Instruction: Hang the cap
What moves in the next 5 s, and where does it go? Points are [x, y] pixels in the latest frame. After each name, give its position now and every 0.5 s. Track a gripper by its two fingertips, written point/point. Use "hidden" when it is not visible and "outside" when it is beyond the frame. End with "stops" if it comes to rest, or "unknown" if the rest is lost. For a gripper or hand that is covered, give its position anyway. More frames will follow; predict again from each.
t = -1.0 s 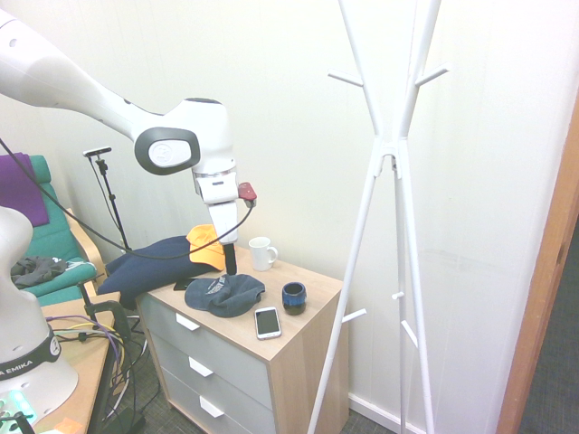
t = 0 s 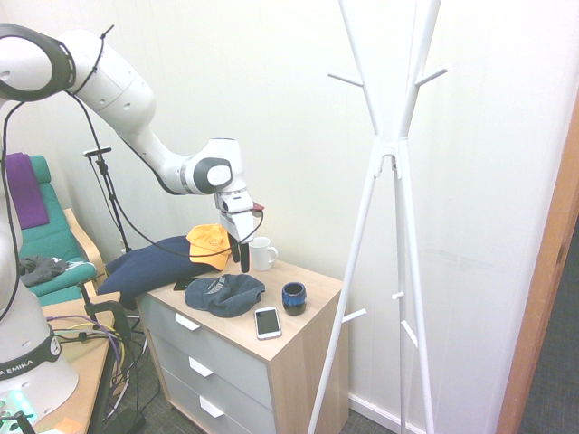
blue baseball cap: [225, 295] [225, 295] [225, 295] [225, 295] [225, 295] [229, 292] [245, 273] [269, 221] [288, 139] [305, 91] [323, 123]
gripper: [247, 271]/[238, 262] [249, 289]/[241, 280] [251, 302]/[246, 292] [249, 307]/[244, 296] [249, 306]/[244, 297] [250, 301]/[248, 297] [257, 255]/[257, 255] [263, 188]/[263, 188] [281, 84]/[281, 84] [300, 16]/[300, 16] [323, 64]/[323, 64]

